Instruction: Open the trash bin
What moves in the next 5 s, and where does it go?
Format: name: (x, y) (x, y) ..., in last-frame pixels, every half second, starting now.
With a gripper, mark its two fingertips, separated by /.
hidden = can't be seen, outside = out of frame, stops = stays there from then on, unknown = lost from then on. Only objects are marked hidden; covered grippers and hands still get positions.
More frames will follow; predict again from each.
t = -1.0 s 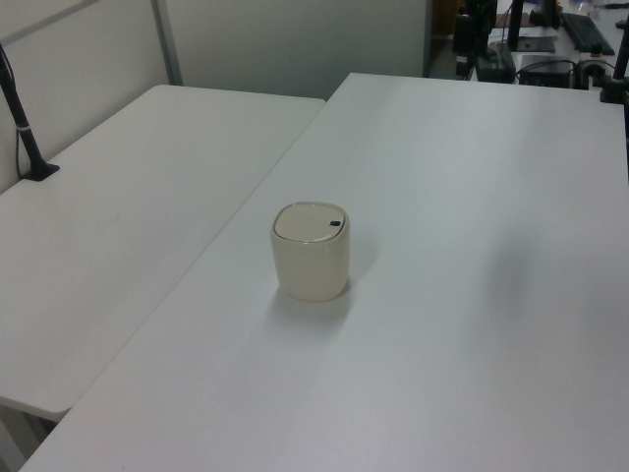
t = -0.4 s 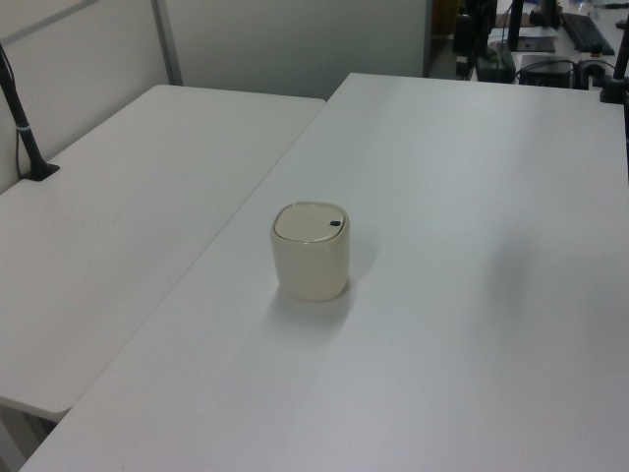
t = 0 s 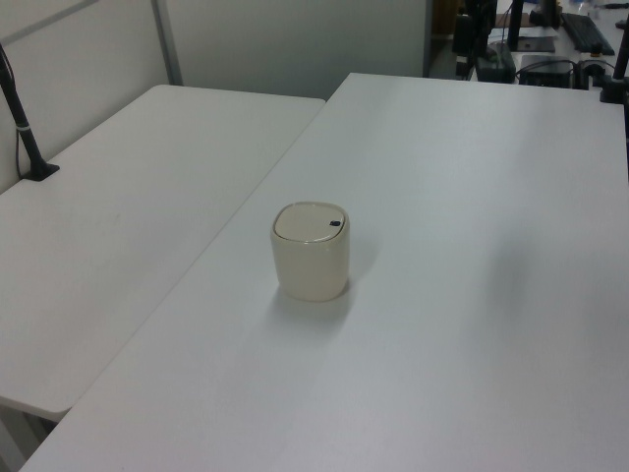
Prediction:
gripper: (479, 58)/(462, 75) (479, 58)/(462, 75) (467, 65)/(456, 83) (404, 106)/(400, 113) (354, 168)/(353, 168) (335, 187)/(334, 187) (335, 213)/(335, 213) (334, 218)/(334, 218) (344, 147)/(344, 147) (422, 81)/(422, 81) (458, 57)/(458, 58)

